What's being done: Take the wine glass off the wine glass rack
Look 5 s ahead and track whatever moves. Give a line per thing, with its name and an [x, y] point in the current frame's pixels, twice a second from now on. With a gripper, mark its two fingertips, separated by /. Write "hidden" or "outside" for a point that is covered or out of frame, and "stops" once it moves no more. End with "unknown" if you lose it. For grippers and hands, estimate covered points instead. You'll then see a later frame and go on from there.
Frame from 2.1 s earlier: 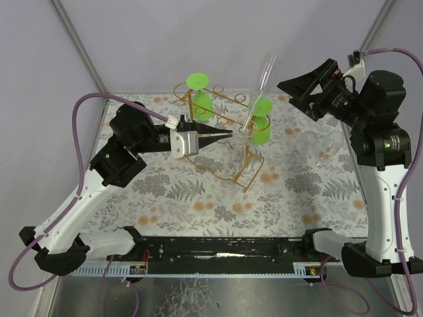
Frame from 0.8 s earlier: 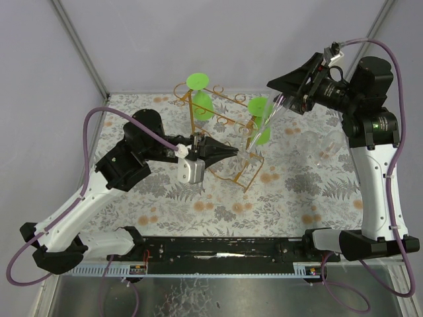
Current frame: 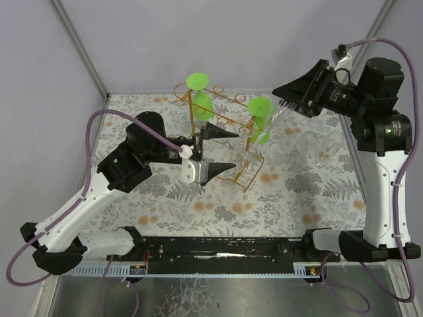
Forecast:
clear wine glass: [274, 120] [326, 120] [332, 149] [334, 162] [335, 166] [338, 166] stops
robot's left gripper: [241, 138]/[238, 166] [228, 89]/[243, 123] [224, 76]/[244, 104] [210, 69]/[233, 92] [203, 74]/[226, 95] [202, 77]/[225, 98] [203, 78]/[225, 99] [185, 64]/[210, 74] [200, 117]/[210, 105] [225, 147]/[237, 133] [235, 143]/[245, 131]
robot's right gripper: [274, 91]/[280, 100] [333, 88]/[352, 95] [356, 145]/[377, 152] [342, 151]/[360, 158] [340, 155]/[356, 163] [338, 157]/[355, 167] [341, 148]/[365, 162] [374, 67]/[408, 82] [326, 94]/[350, 106] [327, 96]/[352, 108] [328, 102]/[353, 114]

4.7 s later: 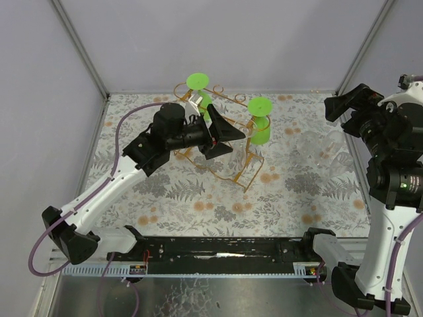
clear wine glass: [241, 147] [241, 147] [241, 146] [241, 145] [241, 143] [239, 141] [234, 135] [231, 115] [239, 104] [269, 104] [280, 111]
robot's left gripper: [233, 149]/[245, 135] [236, 139]/[243, 130] [239, 135]/[242, 131] [240, 132]/[241, 130] [239, 132]/[239, 131] [236, 132]/[237, 131] [231, 135]/[232, 134] [220, 113]/[221, 113] [224, 109]/[224, 110] [247, 145]/[247, 146] [254, 155]/[254, 157]
robot's right gripper: [328, 99]/[353, 111] [327, 103]/[352, 115] [325, 104]/[350, 116] [326, 103]/[350, 115] [326, 104]/[351, 115] [326, 104]/[351, 116] [326, 105]/[351, 116] [325, 107]/[349, 119] [321, 99]/[343, 111] [300, 82]/[307, 99] [297, 86]/[299, 102]

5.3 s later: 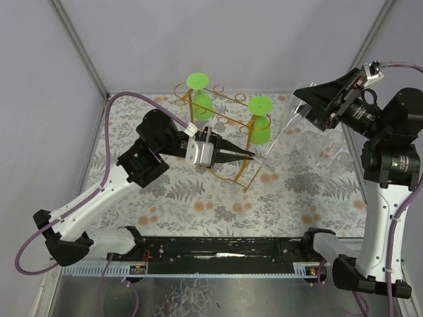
clear wine glass: [290, 121] [302, 127] [320, 141] [320, 157] [313, 158] [309, 162] stops
robot's left gripper: [257, 157]/[256, 158] [259, 154]/[258, 165] [248, 105]/[257, 136] [228, 73]/[242, 89] [224, 75]/[236, 83] [225, 77]/[237, 84] [226, 78]/[237, 86] [227, 81]/[236, 89] [218, 75]/[229, 82] [177, 51]/[190, 47] [172, 60]/[184, 55]
robot's right gripper: [296, 91]/[297, 106] [298, 95]/[302, 105] [331, 130]/[348, 138] [326, 136]/[343, 139] [310, 141]/[326, 141] [301, 151]/[316, 149] [300, 152]/[315, 150] [296, 152]/[317, 149] [311, 131]/[339, 126] [309, 58]/[322, 62] [274, 92]/[279, 103]

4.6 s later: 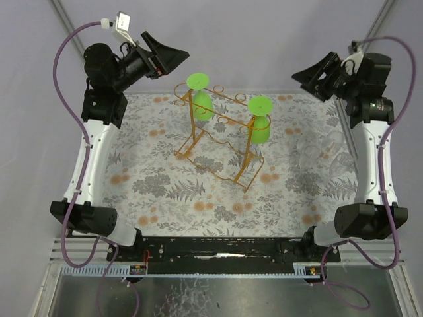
green wine glass: [260, 120] [260, 120] [260, 120] [260, 120] [262, 117] [262, 112] [268, 103] [274, 94] [281, 79] [284, 71] [282, 79]
robot's left gripper: [173, 56]/[186, 52] [172, 60]/[184, 55] [173, 61]/[185, 57] [174, 62]/[185, 58] [173, 63]/[185, 59] [174, 64]/[185, 60] [174, 65]/[185, 61] [179, 65]/[187, 58] [232, 70]/[238, 59] [254, 77]/[260, 67] [268, 82]/[273, 73]
robot's right gripper: [293, 75]/[302, 84] [270, 95]/[275, 106] [270, 100]/[275, 110] [267, 104]/[270, 110] [267, 107]/[267, 107] [270, 101]/[270, 101] [273, 99]/[273, 99] [280, 93]/[280, 93] [290, 76]/[290, 76] [292, 77]/[292, 77] [291, 83]/[291, 83]

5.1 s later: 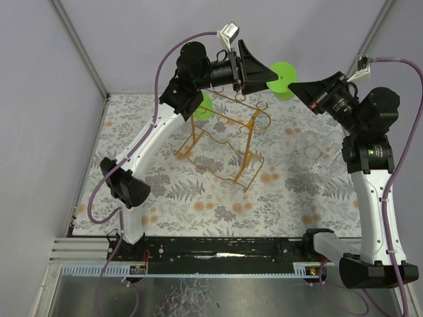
green wine glass: [282, 81] [281, 83] [283, 89] [285, 87] [287, 88] [290, 107] [293, 118] [298, 122] [321, 125] [340, 113] [335, 89]
robot's left gripper: [269, 82]/[275, 73] [272, 79]/[274, 75] [274, 79]/[274, 78] [273, 85]/[273, 86] [271, 123]/[271, 124] [272, 148]/[271, 149] [271, 155]/[270, 156] [273, 158]/[272, 159] [279, 132]/[270, 166] [259, 81]/[269, 114] [237, 74]/[251, 100]
robot's right gripper: [291, 85]/[291, 85] [291, 92]/[291, 92] [291, 91]/[291, 91] [316, 76]/[330, 84] [310, 80]/[324, 96] [299, 90]/[313, 105] [291, 102]/[305, 115] [285, 108]/[299, 121] [307, 99]/[325, 110] [339, 109]/[365, 119] [331, 64]/[356, 70]

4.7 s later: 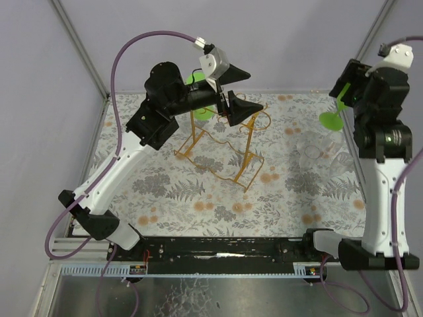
green wine glass: [342, 100] [329, 80] [296, 88] [280, 109] [280, 117] [277, 123] [273, 129] stops
robot's left gripper: [249, 75]/[262, 104] [227, 75]/[242, 99] [222, 77]/[238, 99] [221, 79]/[236, 100] [221, 80]/[236, 101] [222, 81]/[236, 102] [222, 82]/[237, 103] [223, 83]/[237, 104] [224, 83]/[237, 104] [222, 82]/[236, 101] [166, 53]/[185, 54]
robot's right gripper: [340, 81]/[367, 89] [325, 57]/[349, 62] [288, 69]/[310, 71] [273, 98]/[293, 100] [275, 106]/[294, 110] [270, 117]/[288, 118] [265, 122]/[283, 121] [262, 124]/[283, 122] [266, 113]/[288, 111] [291, 88]/[316, 90] [292, 22]/[308, 27]

